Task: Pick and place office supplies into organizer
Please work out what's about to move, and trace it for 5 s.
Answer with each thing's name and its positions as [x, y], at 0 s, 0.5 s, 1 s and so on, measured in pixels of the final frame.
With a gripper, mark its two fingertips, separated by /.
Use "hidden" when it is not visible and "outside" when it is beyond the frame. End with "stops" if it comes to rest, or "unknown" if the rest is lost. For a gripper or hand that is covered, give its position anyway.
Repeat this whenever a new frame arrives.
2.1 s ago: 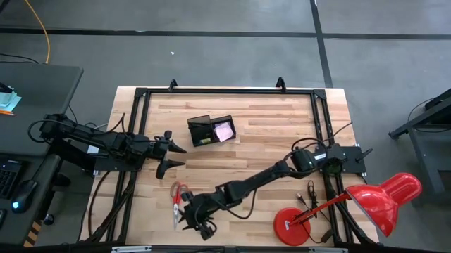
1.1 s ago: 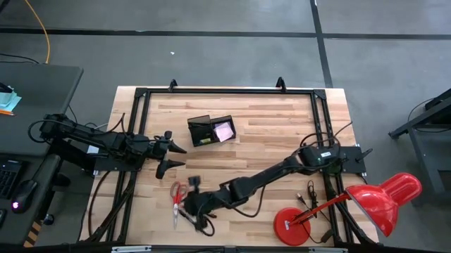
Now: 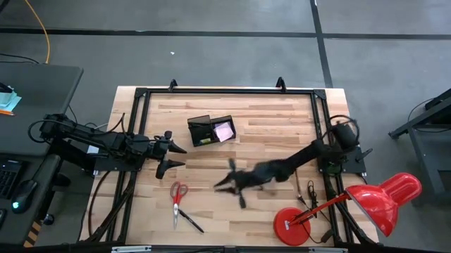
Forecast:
robot's left gripper: [187, 153]/[185, 164] [187, 152]/[185, 162] [187, 152]/[185, 162] [186, 163]/[181, 174] [183, 175]/[177, 185] [187, 183]/[181, 193] [191, 195]/[185, 205] [188, 207]/[182, 217] stops
robot's right gripper: [214, 193]/[213, 190] [242, 173]/[241, 170] [252, 161]/[252, 158] [252, 164]/[252, 162] stops

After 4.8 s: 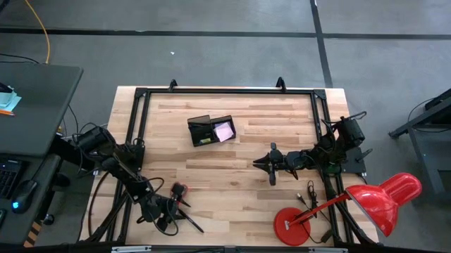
black pen: [191, 221] [192, 218] [196, 210] [198, 206] [199, 204] [200, 203] [201, 201] [202, 200] [200, 180] [199, 160] [200, 142]
robot's left gripper: [189, 207]/[184, 218] [187, 211]/[186, 215] [189, 209]/[189, 210] [192, 203]/[192, 203] [192, 199]/[191, 204] [193, 197]/[191, 206] [192, 201]/[192, 202] [194, 199]/[194, 200] [194, 195]/[194, 195] [191, 168]/[191, 168] [192, 138]/[192, 139]

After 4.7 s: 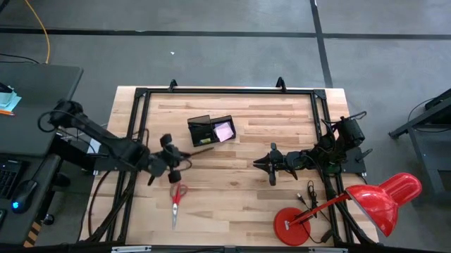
black pen: [198, 153] [201, 135] [201, 121] [192, 119] [192, 120] [198, 124] [204, 124] stops
robot's left gripper: [189, 155]/[190, 156] [197, 133]/[197, 133] [191, 127]/[191, 127] [182, 122]/[182, 123] [181, 122]/[181, 122] [185, 123]/[185, 124] [187, 124]/[188, 125] [187, 123]/[189, 130] [190, 148]/[193, 156] [184, 170]/[189, 174] [176, 183]/[183, 185]

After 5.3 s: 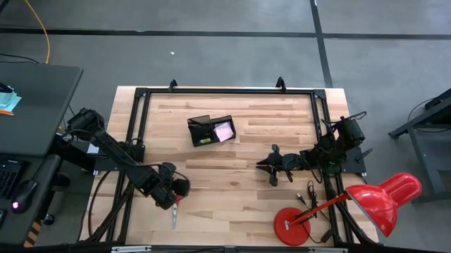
red-handled scissors: [176, 202] [176, 202] [176, 202] [175, 201] [177, 197] [181, 187] [185, 176] [184, 161] [189, 145] [198, 128] [200, 117]
robot's left gripper: [176, 184]/[183, 186] [175, 185]/[182, 188] [175, 184]/[182, 187] [178, 185]/[180, 185] [182, 180]/[183, 180] [186, 174]/[186, 174] [194, 165]/[194, 165] [191, 153]/[191, 153] [191, 136]/[191, 137] [207, 119]/[207, 119] [201, 111]/[201, 111]

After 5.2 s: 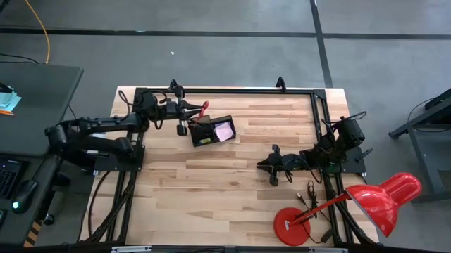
red-handled scissors: [201, 115] [204, 110] [209, 110] [224, 114] [246, 120] [273, 118] [278, 117] stops
robot's left gripper: [204, 110]/[204, 110] [207, 105]/[207, 105] [211, 102]/[211, 103] [211, 101]/[212, 107] [206, 102]/[207, 106] [218, 111]/[218, 115] [219, 122]/[216, 127] [221, 138]/[218, 143] [221, 162]/[218, 168] [209, 160]/[206, 166] [196, 153]/[194, 160]
robot's right gripper: [257, 167]/[257, 165] [257, 167]/[257, 165] [257, 167]/[257, 165] [257, 167]/[257, 165] [257, 167]/[257, 165] [257, 167]/[257, 165] [257, 167]/[257, 165] [257, 167]/[257, 165] [247, 158]/[248, 156] [223, 168]/[224, 166] [243, 158]/[244, 155]

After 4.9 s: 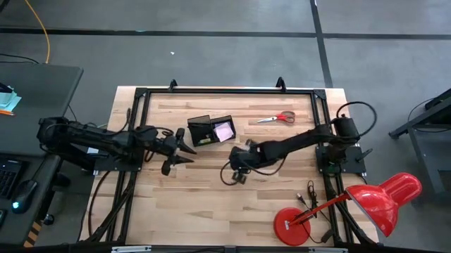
red-handled scissors: [278, 117] hidden hidden [278, 117] [278, 118] [277, 118] [274, 118] [272, 118] [266, 117] [249, 113] [233, 115]
robot's left gripper: [197, 154]/[194, 161] [196, 154]/[194, 160] [196, 152]/[194, 158] [196, 153]/[194, 160] [194, 158]/[192, 165] [194, 159]/[192, 165] [194, 159]/[192, 165] [194, 160]/[191, 166] [185, 164]/[181, 170] [174, 165]/[170, 171] [170, 161]/[165, 168]
robot's right gripper: [234, 164]/[235, 162] [263, 146]/[263, 144] [276, 127]/[278, 125] [289, 119]/[292, 119] [291, 120]/[295, 120] [291, 118]/[296, 118] [291, 120]/[293, 120] [288, 119]/[288, 119] [280, 112]/[281, 111] [261, 104]/[261, 104] [244, 101]/[245, 101]

